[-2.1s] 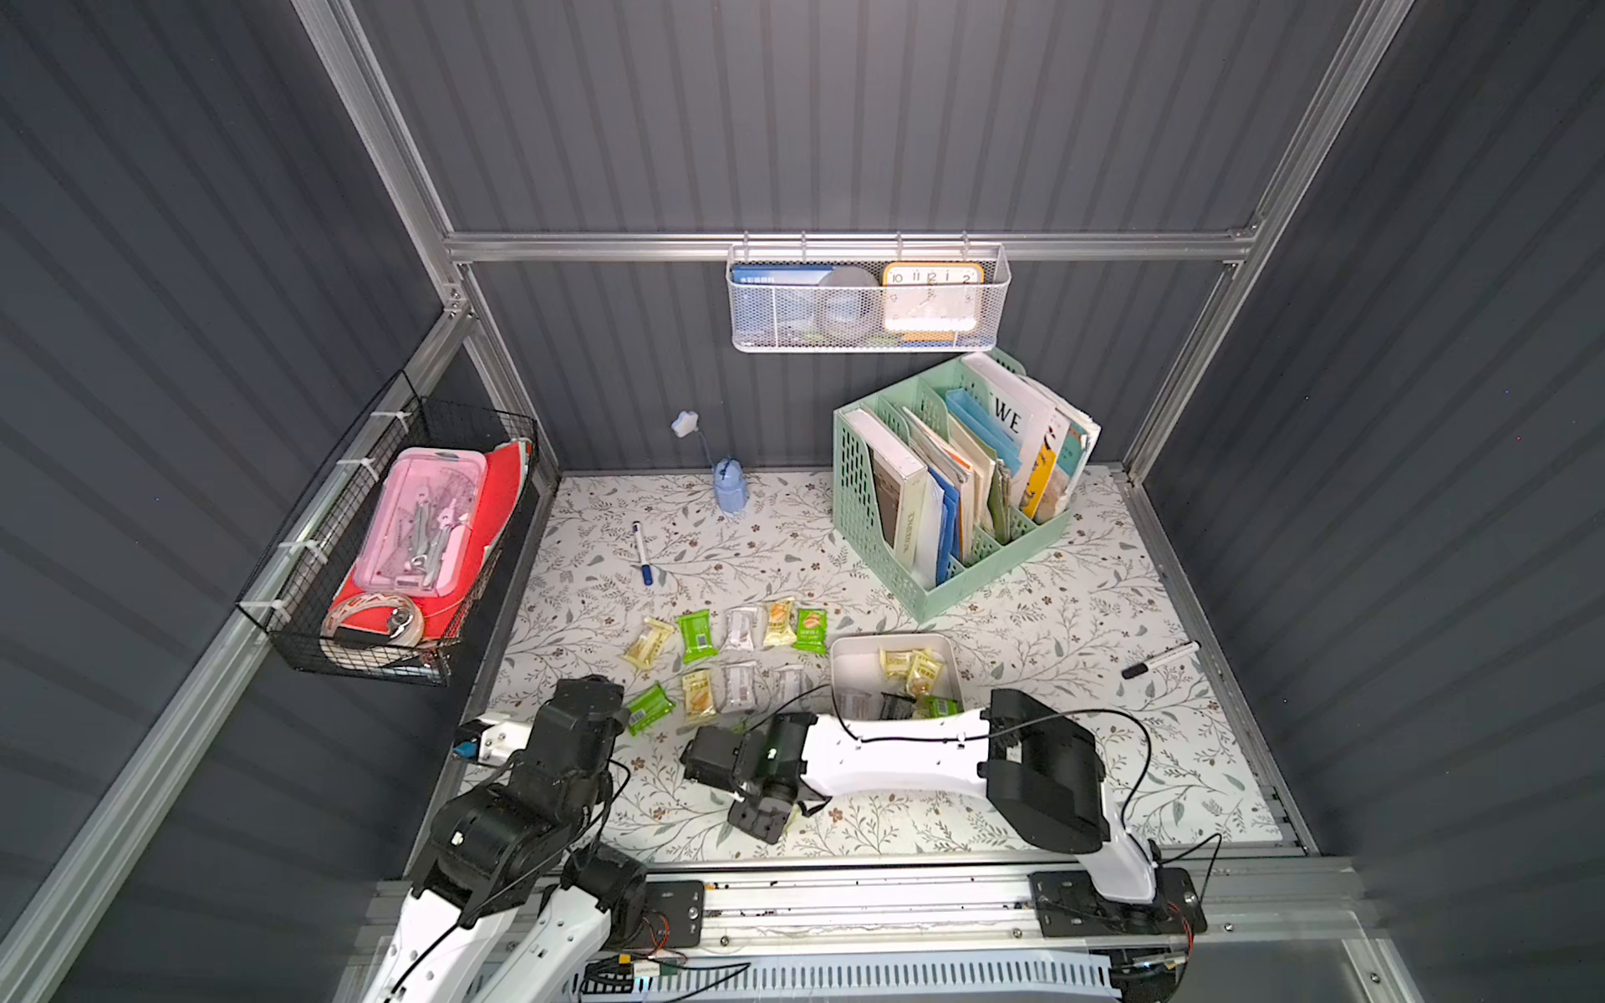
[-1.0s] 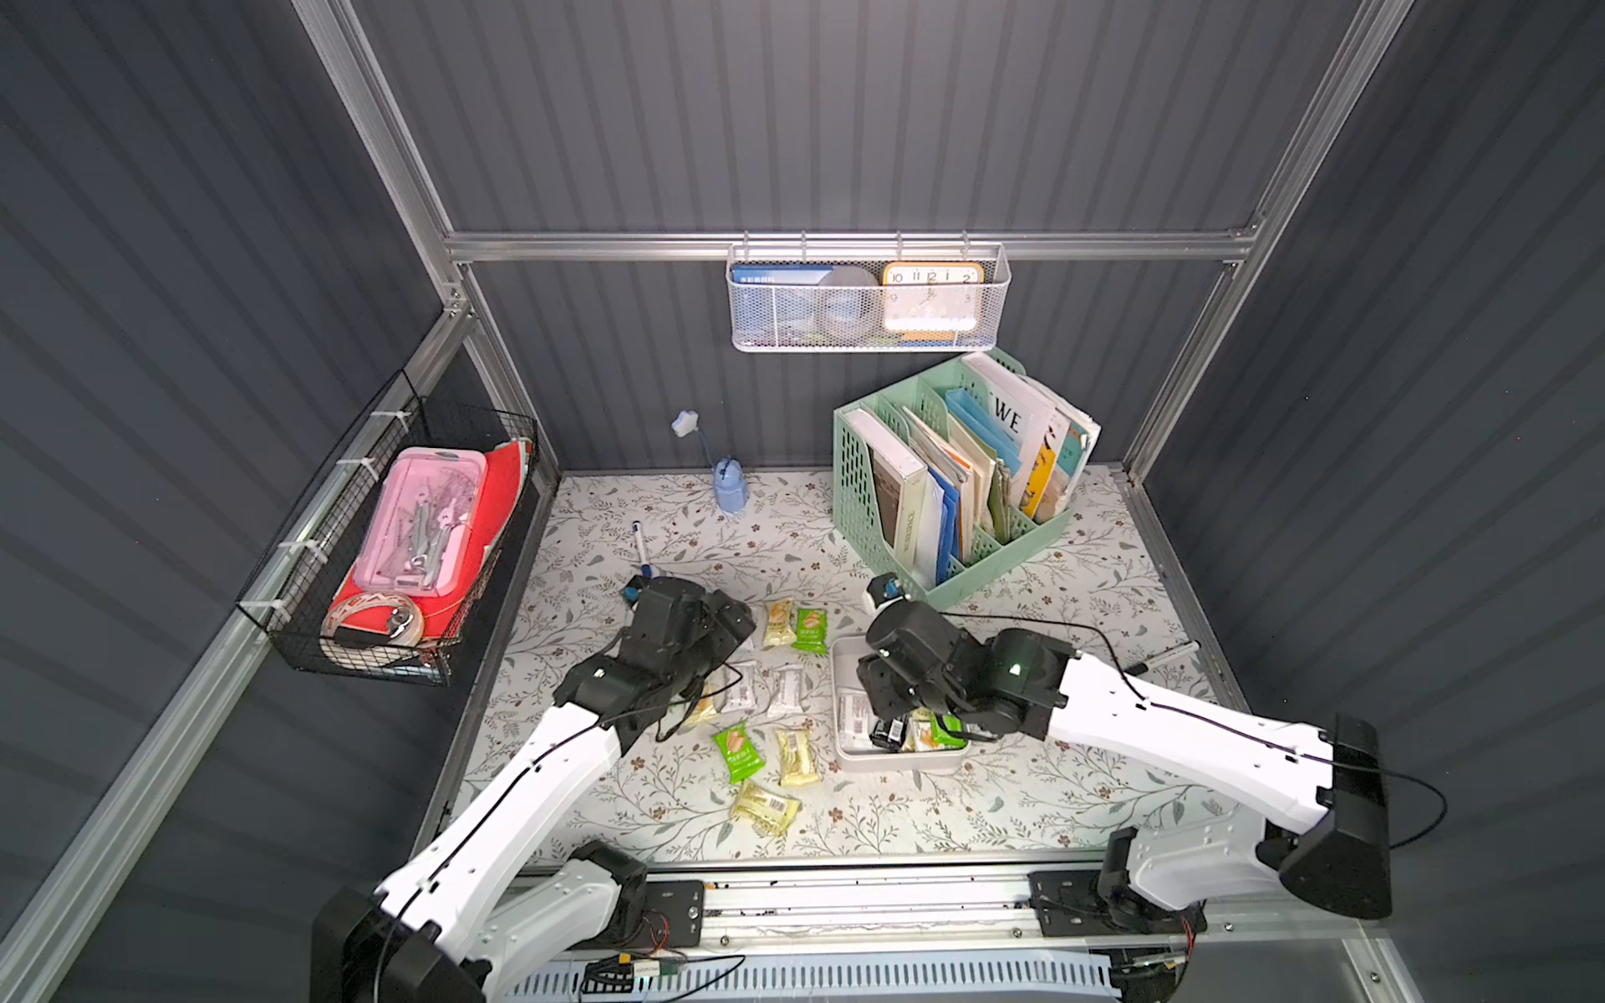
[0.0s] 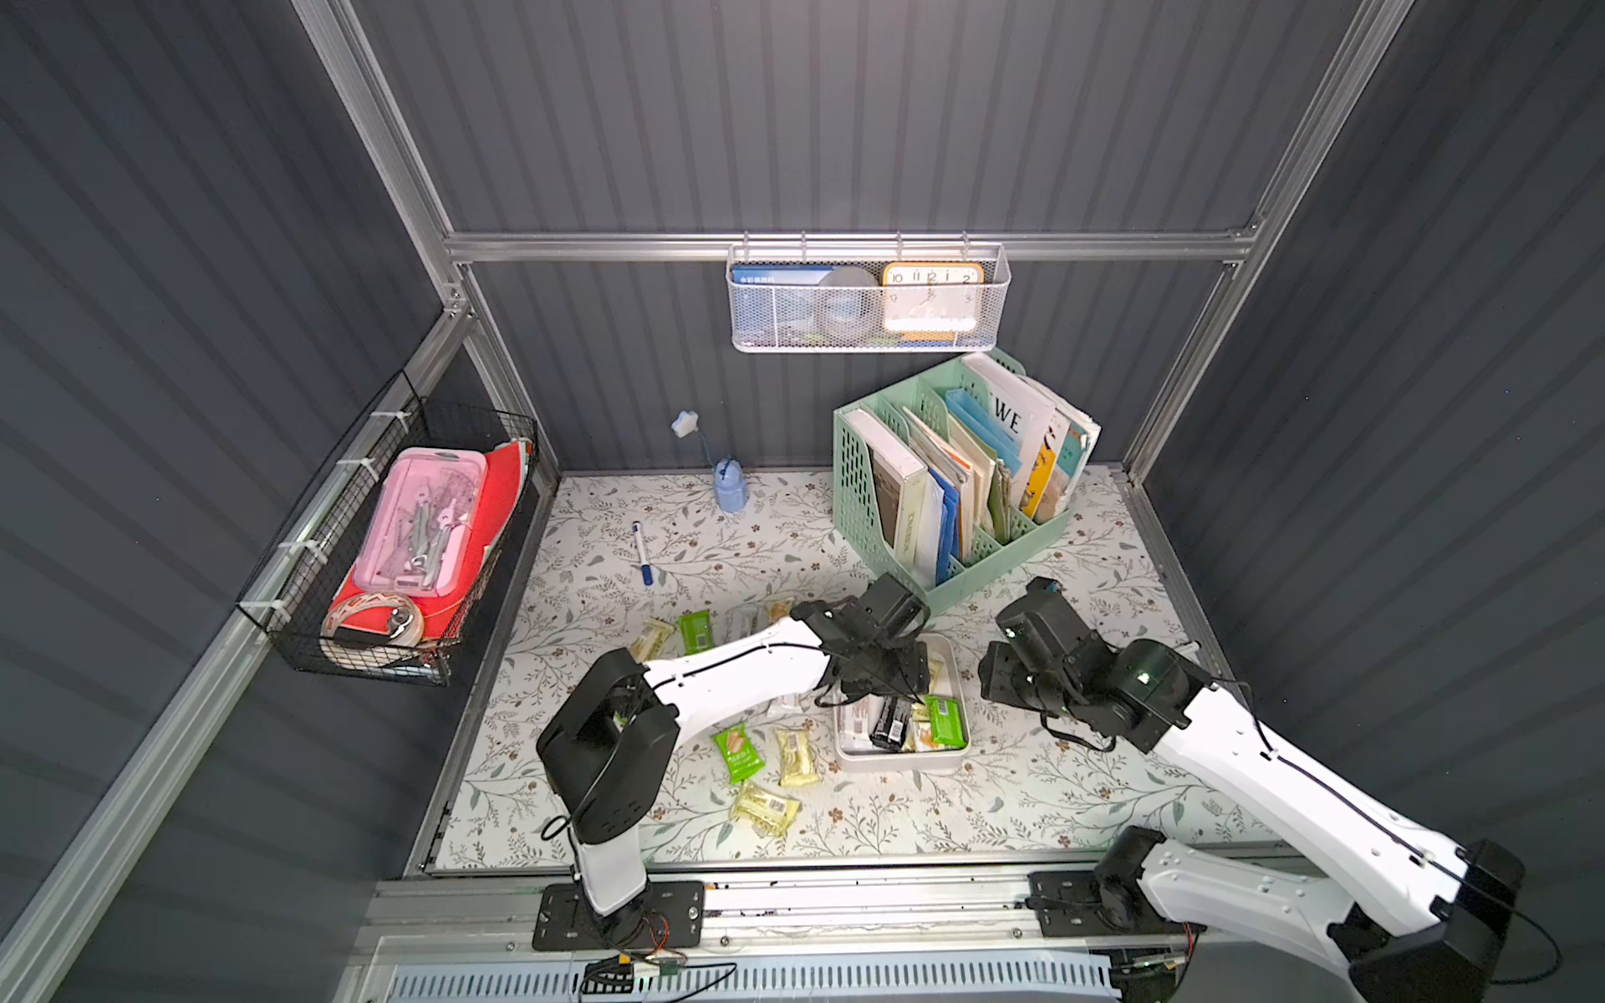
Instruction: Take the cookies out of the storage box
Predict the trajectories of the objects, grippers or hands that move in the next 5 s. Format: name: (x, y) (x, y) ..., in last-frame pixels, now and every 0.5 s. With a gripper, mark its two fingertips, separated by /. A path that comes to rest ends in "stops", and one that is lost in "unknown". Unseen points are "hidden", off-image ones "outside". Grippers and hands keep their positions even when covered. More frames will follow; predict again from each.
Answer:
white and orange cookie packet: (923, 727) (923, 727) (923, 727) (923, 727) (925, 725) hidden hidden hidden hidden (695, 767) (695, 767)
left gripper: (900, 697)/(928, 692) (906, 720)/(934, 715) (909, 730)/(934, 724) (910, 734)/(933, 727) (885, 721)/(901, 714) (801, 712)/(819, 707) (733, 746)/(751, 745) (692, 767)/(711, 767) (684, 765)/(707, 765) (682, 751)/(711, 754) (682, 750)/(712, 752)
right gripper: (986, 672)/(988, 700) (982, 676)/(986, 703) (982, 677)/(987, 705) (985, 677)/(988, 705) (982, 676)/(985, 704) (974, 672)/(979, 699) (967, 670)/(972, 698) (963, 670)/(968, 697) (954, 670)/(960, 698) (933, 672)/(941, 699) (889, 705)/(916, 715)

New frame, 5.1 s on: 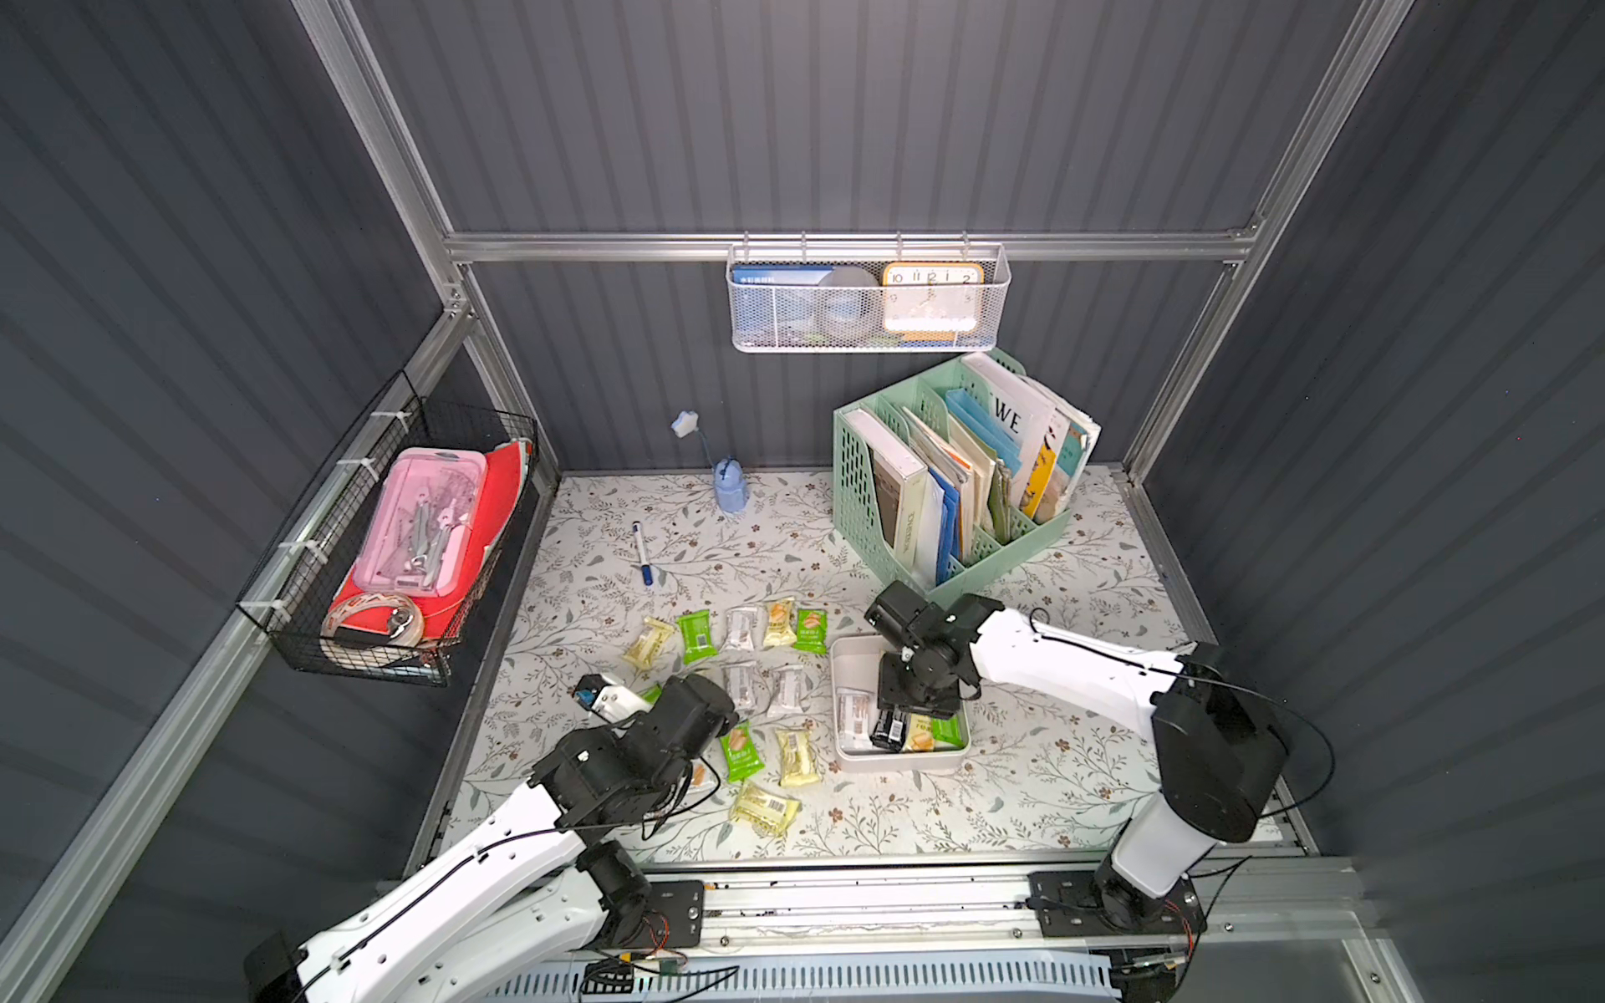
black cookie packet: (890, 720) (890, 722) (890, 725) (890, 722) (893, 704) (871, 673) (834, 634) (818, 610) (813, 594) (810, 582) (810, 582)
left gripper: (682, 750)/(712, 752) (681, 750)/(711, 753) (677, 752)/(708, 755) (680, 752)/(710, 755) (677, 749)/(707, 752) (672, 737)/(702, 741) (665, 716)/(695, 721) (662, 708)/(692, 713) (662, 709)/(692, 714) (663, 704)/(693, 709) (676, 679)/(706, 684)
right gripper: (883, 710)/(913, 717) (873, 715)/(907, 720) (873, 717)/(905, 720) (878, 714)/(903, 717) (882, 696)/(907, 698) (860, 665)/(885, 666) (820, 630)/(845, 628) (803, 609)/(828, 606) (800, 595)/(825, 593) (797, 580)/(824, 577) (808, 575)/(841, 574)

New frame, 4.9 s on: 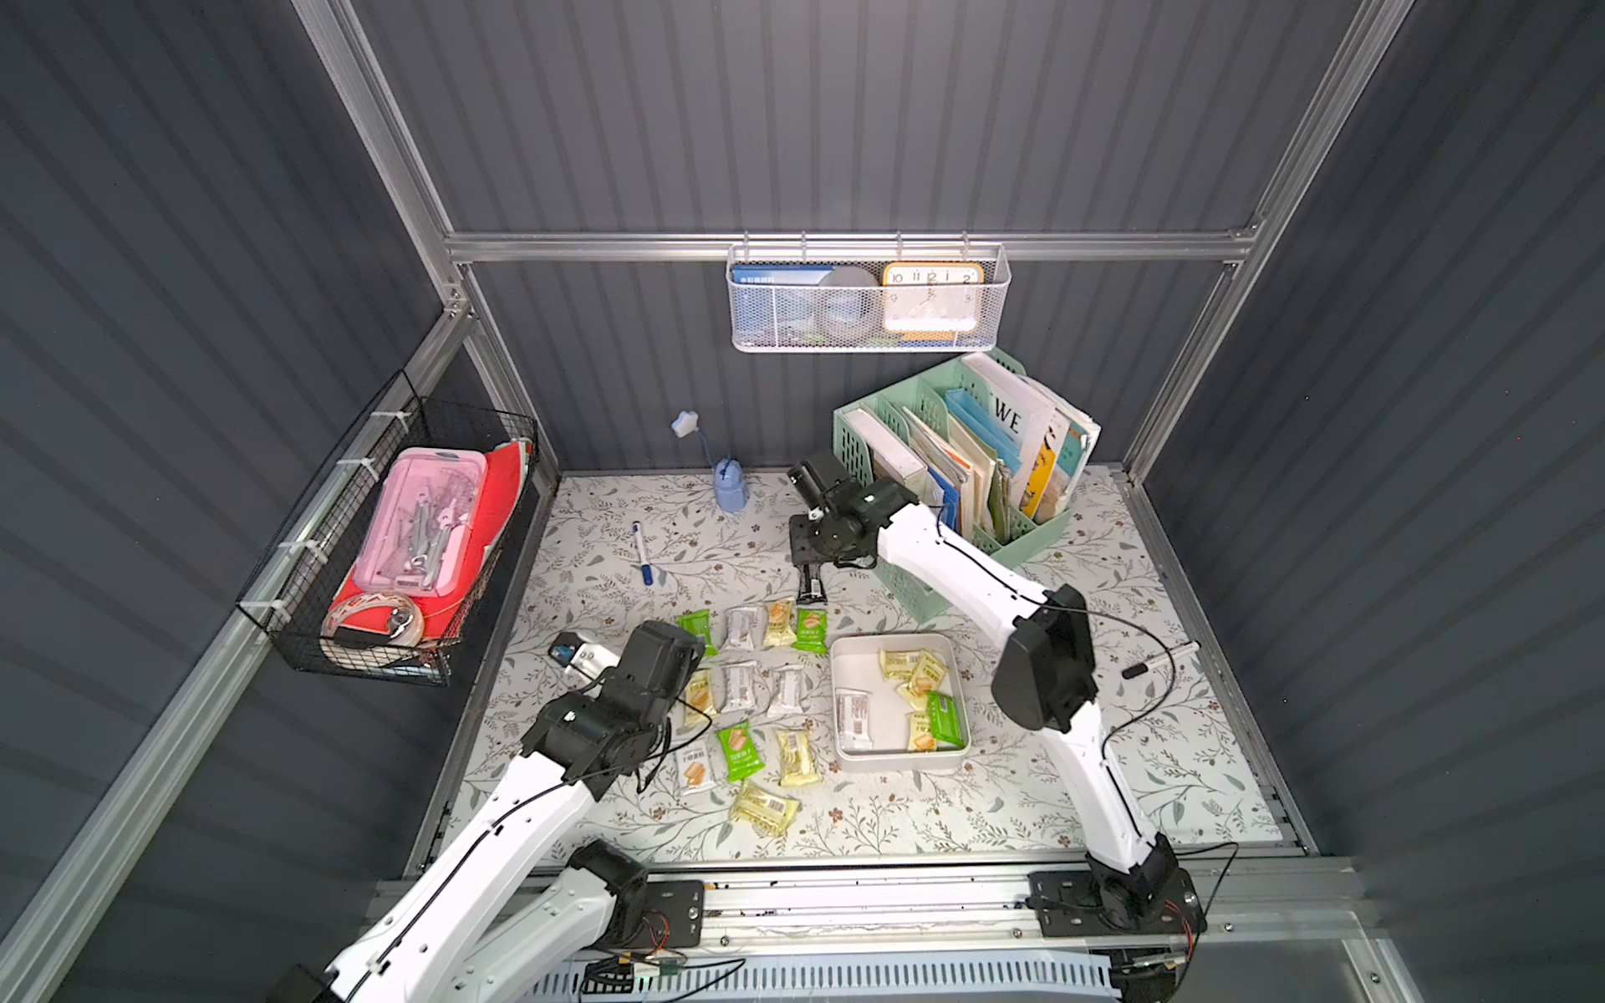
white cookie packet: (855, 717) (855, 717) (855, 717) (855, 717) (855, 717) (857, 719) (878, 718) (883, 717) (883, 717) (909, 706) (952, 687)
left gripper: (667, 682)/(697, 687) (712, 664)/(740, 670) (715, 670)/(742, 675) (707, 675)/(735, 680) (705, 677)/(732, 682) (705, 677)/(732, 682) (705, 677)/(732, 682) (705, 677)/(732, 682) (701, 677)/(729, 682) (703, 672)/(731, 677) (710, 664)/(737, 669)
right gripper: (795, 562)/(828, 559) (860, 629)/(893, 634) (848, 705)/(880, 712) (850, 710)/(880, 714) (845, 711)/(875, 713) (843, 715)/(873, 718) (863, 713)/(891, 714) (870, 708)/(895, 708) (870, 707)/(895, 707) (896, 696)/(921, 696) (939, 677)/(964, 678)

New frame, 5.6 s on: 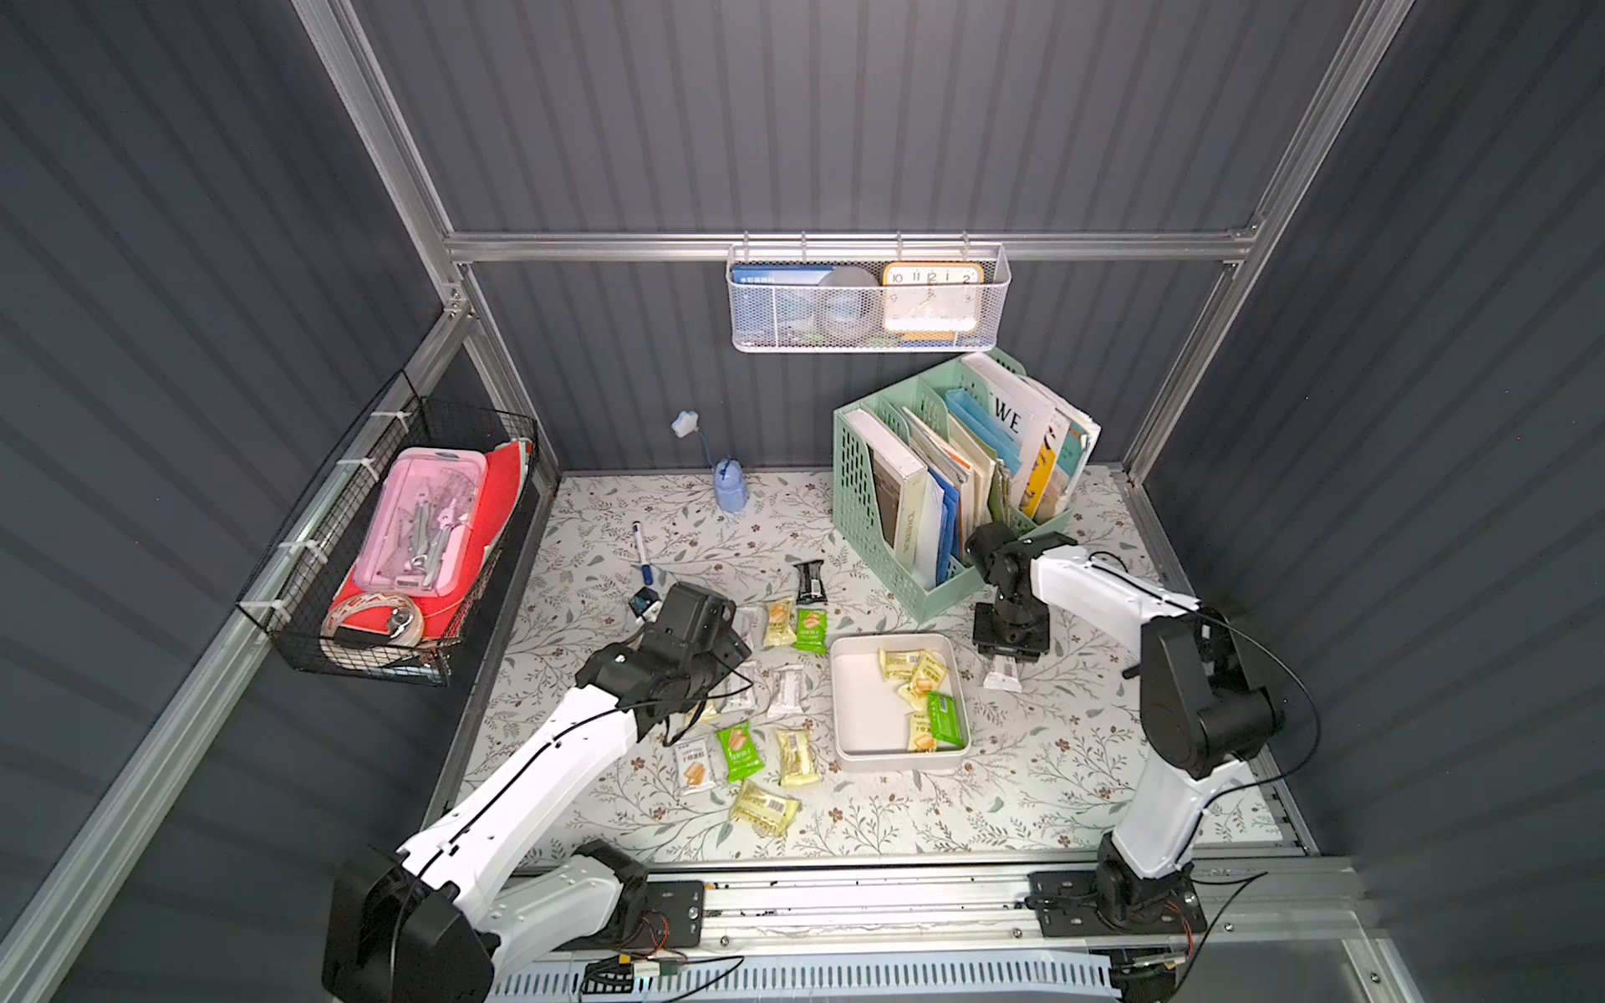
pale yellow cookie packet: (923, 675) (923, 675) (925, 675) (927, 675) (928, 675) (928, 673) (952, 652) (1016, 691) (1027, 688) (1023, 670) (1021, 659)
left gripper: (717, 654)/(745, 659) (787, 650)/(815, 647) (853, 666)/(878, 654) (892, 694)/(911, 673) (908, 698)/(922, 671) (912, 691)/(925, 665) (937, 676)/(949, 650) (1005, 710)/(1020, 689) (994, 693)/(1012, 675) (960, 659)/(983, 643) (905, 639)/(930, 626)
right gripper: (991, 654)/(1016, 657) (982, 634)/(1011, 640) (991, 643)/(1020, 654) (1007, 673)/(1031, 692) (1017, 684)/(1039, 704) (1020, 687)/(1043, 707) (1031, 679)/(1051, 701) (1083, 647)/(1093, 674) (1085, 633)/(1093, 661) (1071, 624)/(1079, 654) (1025, 636)/(1039, 659)

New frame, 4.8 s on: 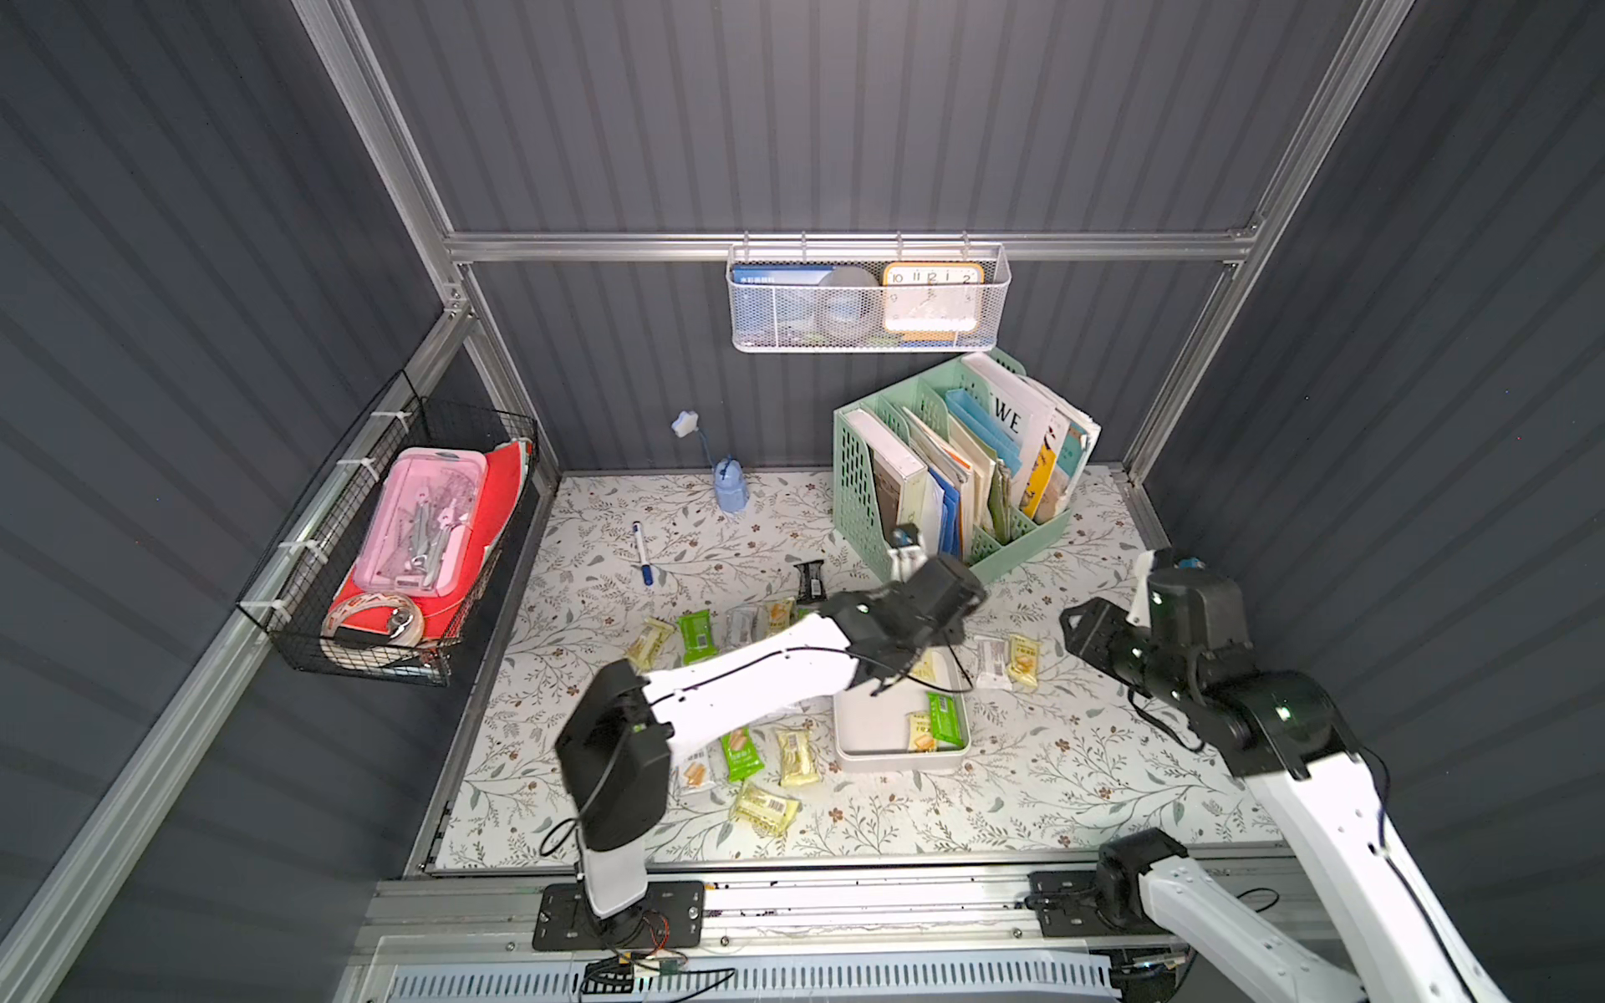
green cookie packet: (946, 720) (946, 720) (946, 720) (946, 720) (946, 720) (946, 720) (946, 716) (946, 697) (982, 712) (992, 727) (986, 729)
left gripper: (940, 639)/(966, 624) (853, 639)/(878, 629) (779, 649)/(805, 644) (742, 664)/(767, 662) (728, 670)/(753, 669) (722, 672)/(747, 672) (726, 667)/(751, 667) (745, 644)/(770, 642) (766, 630)/(791, 626) (784, 627)/(809, 620) (796, 627)/(822, 619)
right gripper: (1063, 619)/(1071, 649) (968, 660)/(991, 673) (905, 697)/(940, 698) (904, 714)/(944, 711) (914, 720)/(952, 715) (924, 722)/(955, 717) (930, 716)/(953, 711) (930, 697)/(953, 694) (968, 706)/(989, 710) (983, 714)/(1003, 723) (988, 712)/(1008, 730)

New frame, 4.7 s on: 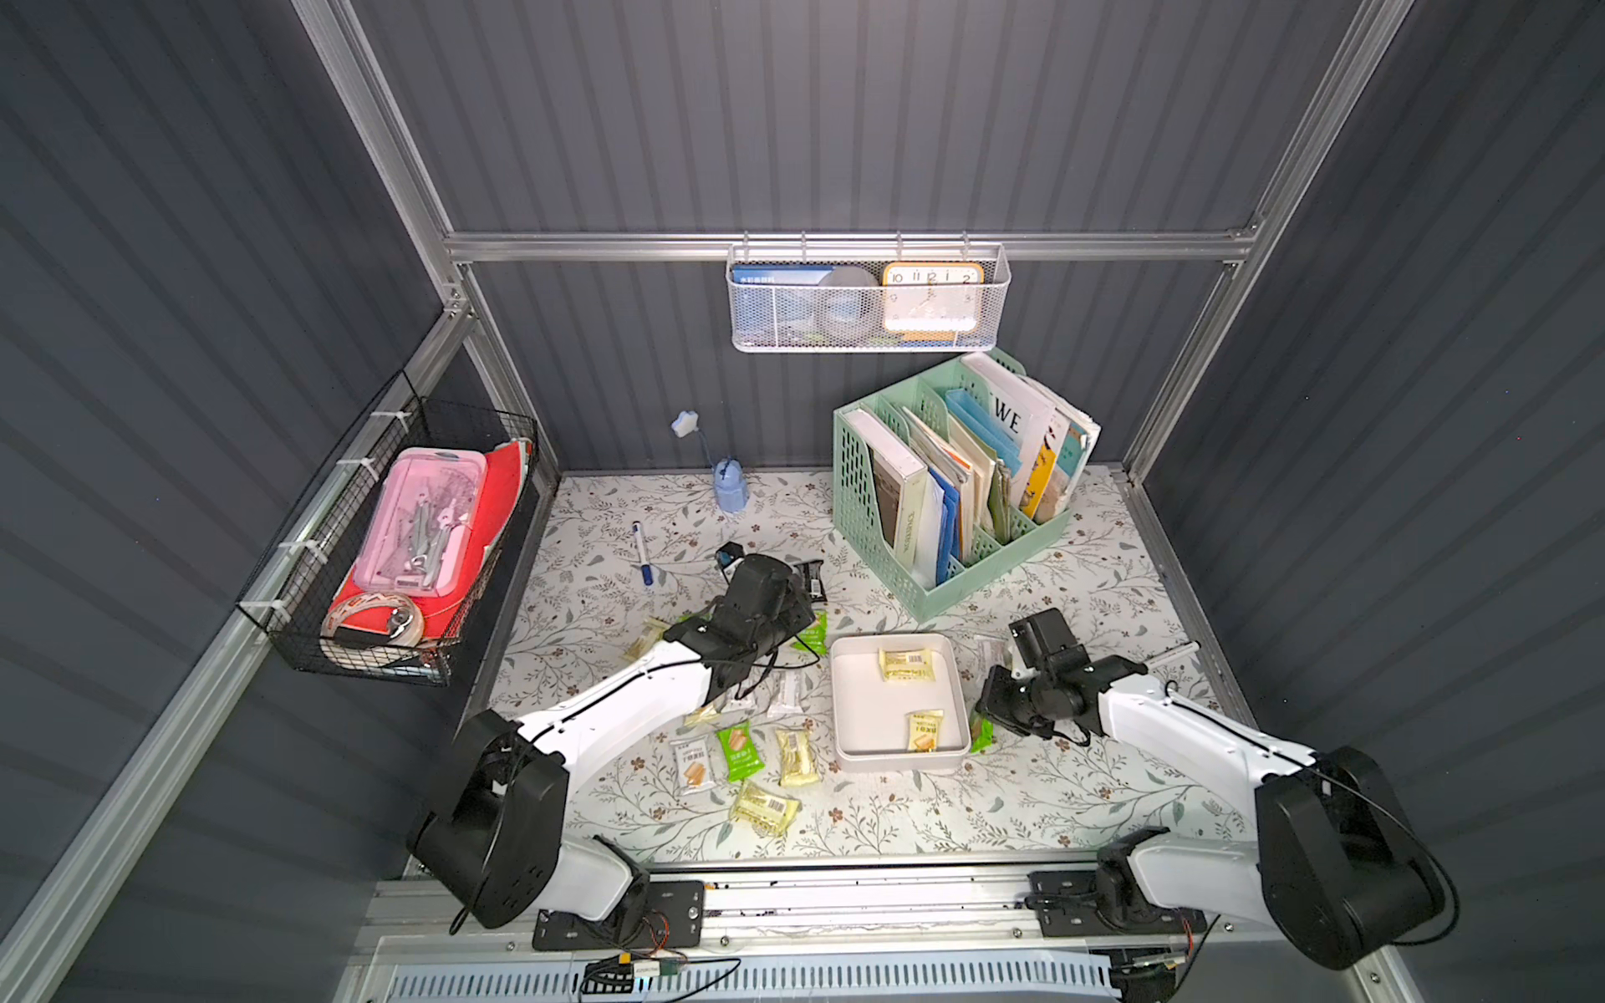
yellow and orange cookie packet: (923, 730) (923, 730) (923, 730) (923, 730) (923, 730) (923, 730) (923, 730) (923, 730) (903, 730) (883, 720) (888, 702)
left gripper: (790, 627)/(815, 619) (807, 627)/(832, 619) (869, 666)/(893, 656) (890, 706)/(912, 695) (903, 710)/(925, 697) (921, 718)/(945, 709) (924, 737)/(952, 738) (920, 735)/(948, 740) (898, 727)/(923, 735) (880, 712)/(900, 722) (883, 695)/(903, 705)
right gripper: (976, 712)/(996, 722) (997, 711)/(1017, 734) (1006, 700)/(1026, 725) (1005, 684)/(1024, 709) (1007, 659)/(1023, 686) (1020, 649)/(1034, 677) (1031, 643)/(1040, 671) (1038, 639)/(1046, 667) (1051, 634)/(1058, 662) stops

